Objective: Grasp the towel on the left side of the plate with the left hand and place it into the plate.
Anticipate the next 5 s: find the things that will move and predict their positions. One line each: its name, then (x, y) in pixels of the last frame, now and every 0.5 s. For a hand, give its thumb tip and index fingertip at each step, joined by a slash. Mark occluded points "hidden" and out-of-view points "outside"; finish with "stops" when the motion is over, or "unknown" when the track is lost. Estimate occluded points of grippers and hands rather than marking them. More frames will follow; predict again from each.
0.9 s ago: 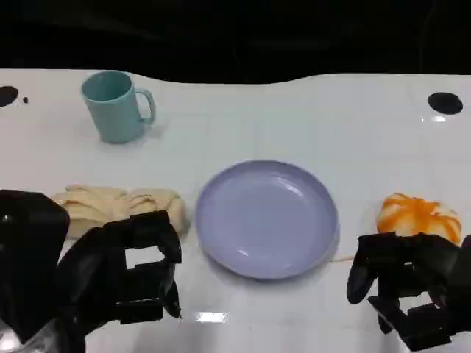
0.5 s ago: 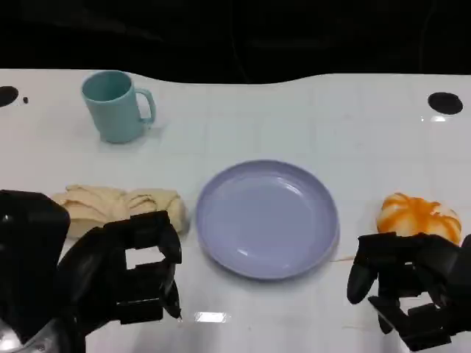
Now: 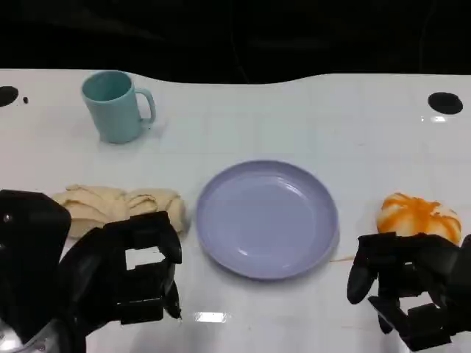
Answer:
rolled beige towel: (116, 211) (116, 211) (116, 211) (116, 211) (116, 211) (114, 215) (147, 199) (180, 183) (217, 181) (256, 204) (260, 210)
left robot hand: (170, 262)/(177, 261) (174, 252)/(193, 240) (170, 260)/(180, 176) (136, 237)/(157, 160) (121, 229)/(140, 181) (120, 232)/(138, 198) (151, 221)/(170, 177) (183, 210)/(203, 157) (218, 209)/(239, 152) (254, 224)/(278, 172) (252, 227)/(281, 168)
right robot hand: (369, 299)/(353, 301) (367, 302)/(350, 304) (364, 299)/(347, 302) (364, 300)/(347, 303) stops

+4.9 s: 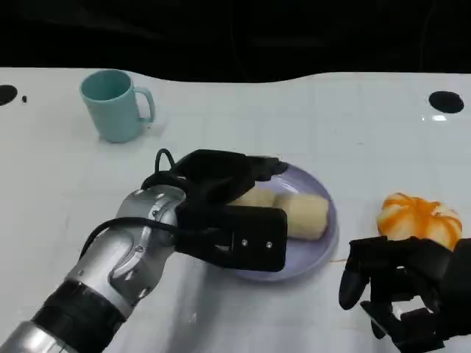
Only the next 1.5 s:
left robot hand: (255, 229)/(286, 167) (236, 220)/(260, 171) (213, 217)/(231, 182) (177, 237)/(193, 222)

